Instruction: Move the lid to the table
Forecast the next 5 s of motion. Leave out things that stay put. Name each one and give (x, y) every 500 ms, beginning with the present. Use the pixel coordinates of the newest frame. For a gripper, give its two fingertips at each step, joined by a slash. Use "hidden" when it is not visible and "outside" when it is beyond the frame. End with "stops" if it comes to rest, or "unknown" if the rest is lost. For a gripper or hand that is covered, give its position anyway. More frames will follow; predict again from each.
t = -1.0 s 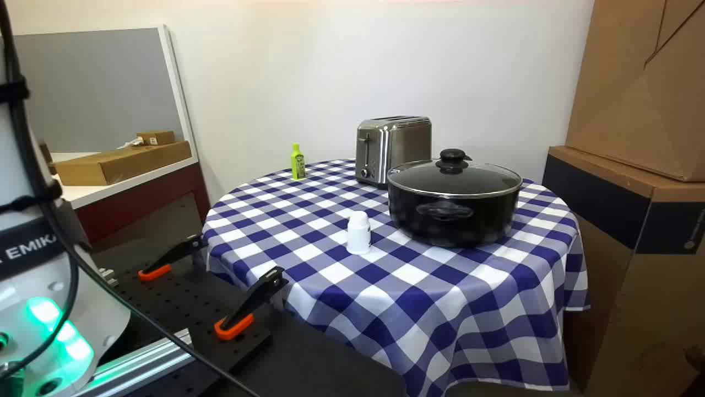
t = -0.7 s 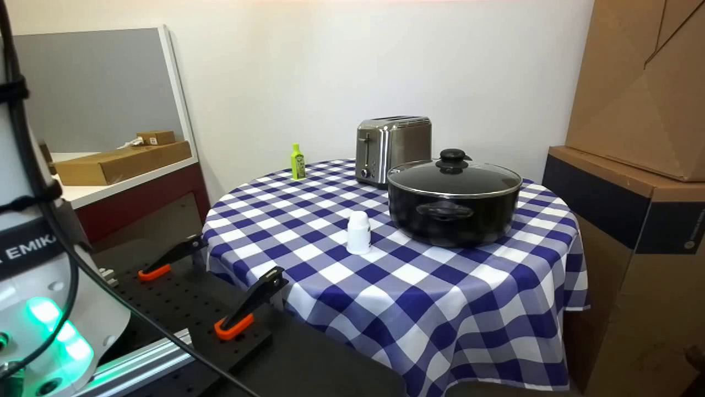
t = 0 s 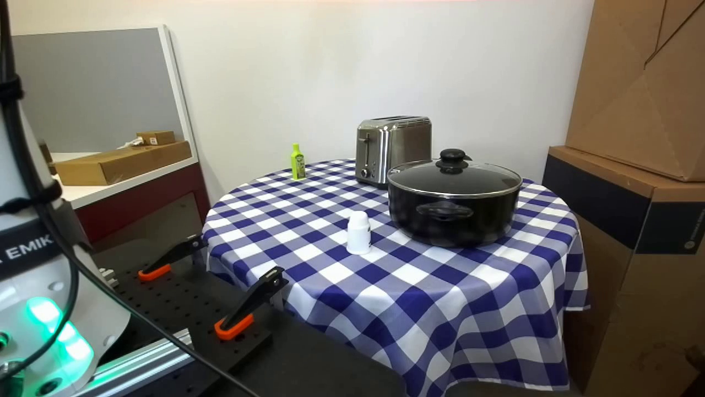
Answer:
glass pot lid with black knob: (454, 176) (454, 176) (454, 176) (454, 176) (454, 176) (454, 176) (454, 176) (454, 176) (454, 176) (429, 149) (371, 108)
gripper: outside (365, 25)/(337, 34) (409, 62)/(383, 67) (432, 84)/(408, 86) (451, 117)/(426, 116) (452, 151)/(429, 147) (460, 160)/(438, 155) (454, 163)/(442, 160) (453, 163)/(441, 160) (433, 134)/(420, 132) (377, 95)/(363, 95)

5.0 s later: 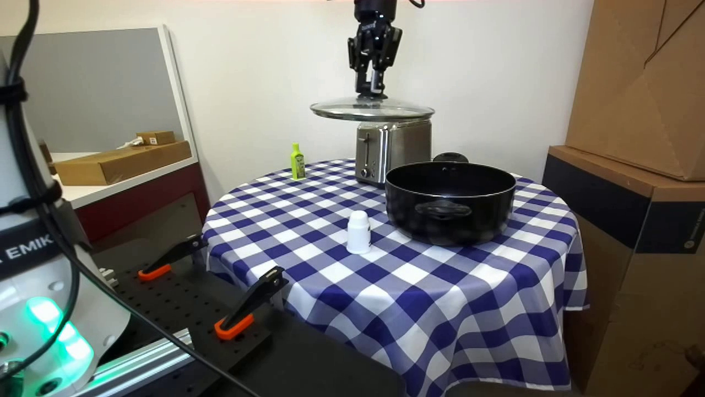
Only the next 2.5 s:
glass pot lid with black knob: (371, 108) (319, 118) (308, 150) (308, 182) (310, 207) (314, 213)
gripper: (377, 95)/(363, 95) (324, 105)/(309, 107) (317, 137)/(302, 139) (316, 170)/(301, 173) (314, 192)/(299, 194) (322, 199)/(306, 201)

